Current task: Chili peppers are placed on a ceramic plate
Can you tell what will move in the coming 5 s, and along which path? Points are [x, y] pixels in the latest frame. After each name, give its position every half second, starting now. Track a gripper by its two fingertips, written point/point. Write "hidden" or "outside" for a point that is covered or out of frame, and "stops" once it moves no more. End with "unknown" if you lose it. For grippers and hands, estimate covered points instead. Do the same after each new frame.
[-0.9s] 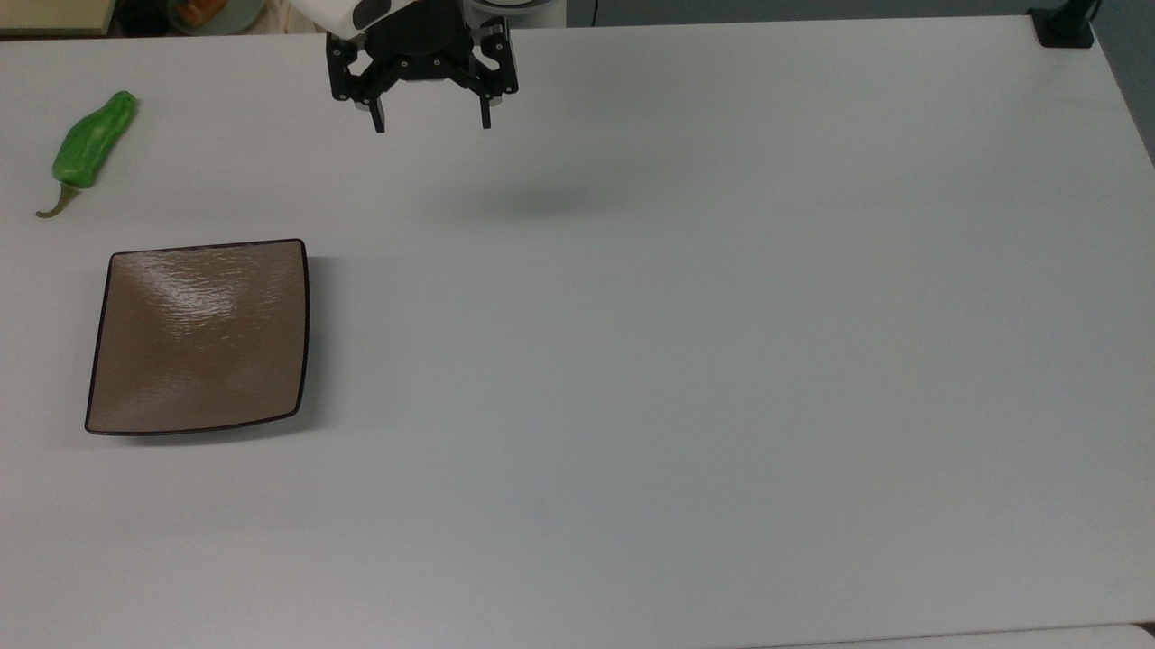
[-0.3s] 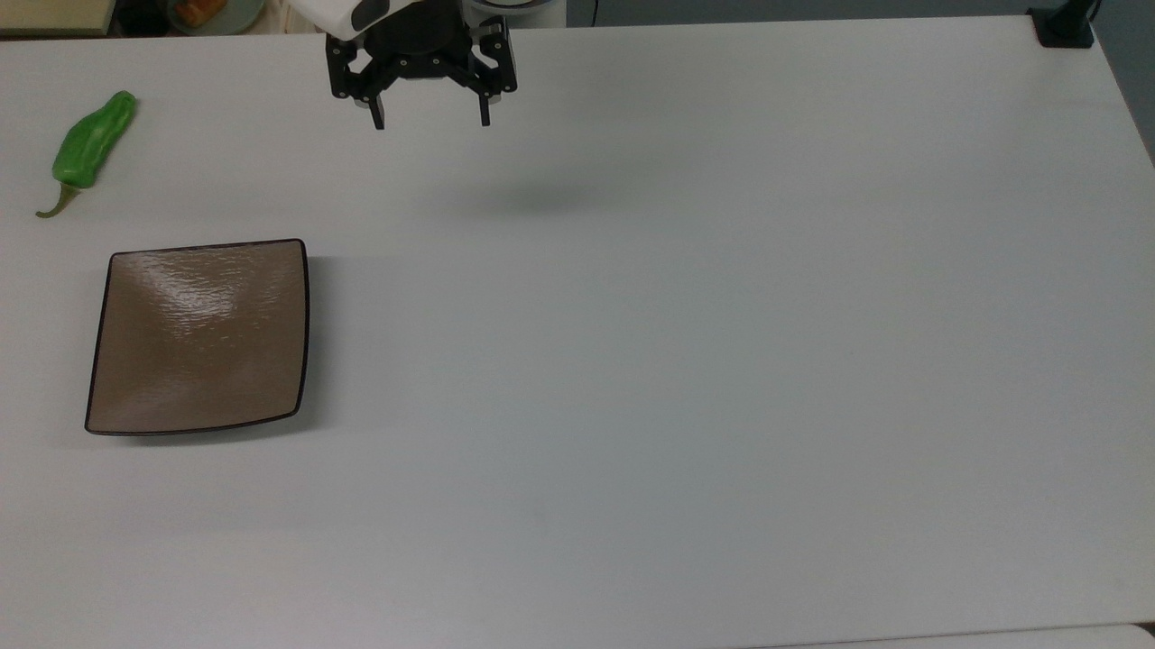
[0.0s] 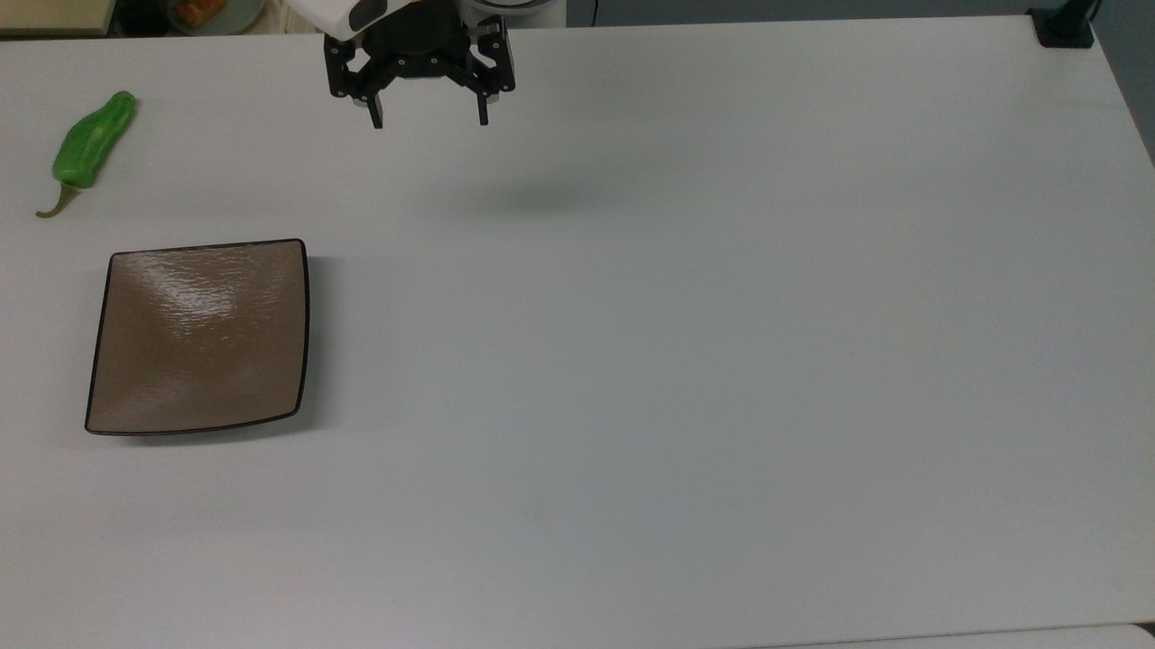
green chili pepper: [92, 144] [92, 144] [92, 144] [92, 144] [92, 144] [92, 144] [92, 144] [94, 147] [97, 167] [106, 209] [146, 249]
gripper: [382, 120]/[478, 117] [324, 111]/[422, 116] [232, 98]/[331, 109] [144, 80]/[239, 100] [82, 113]/[169, 139] [43, 116]/[124, 142] [37, 128]/[113, 155] [65, 144]/[114, 162] [81, 167]/[110, 178] [84, 221]/[110, 233] [133, 254]/[155, 267]

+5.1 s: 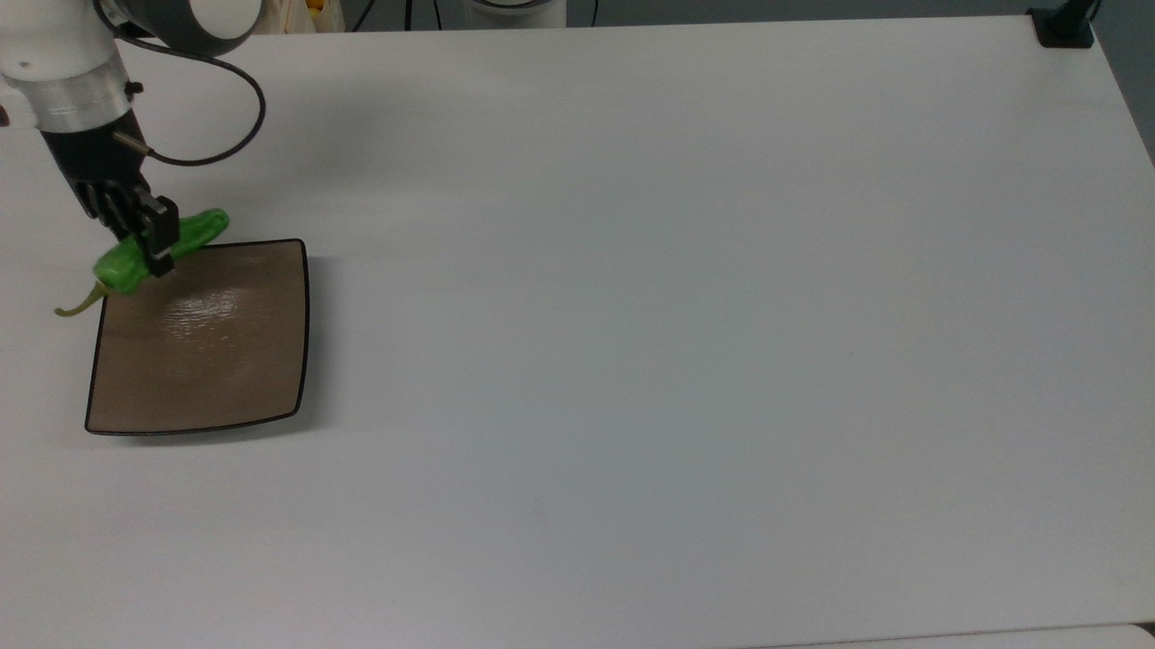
green chili pepper: [153, 254] [198, 324] [212, 344] stops
gripper: [141, 259]/[163, 272] [161, 294]/[197, 325] [152, 289]/[196, 328] [228, 254]/[297, 287] [315, 171]/[398, 187] [410, 116]/[499, 122] [457, 91]/[549, 92] [455, 110]/[545, 112] [451, 121]/[543, 125] [446, 119]/[538, 127] [438, 118]/[531, 127]

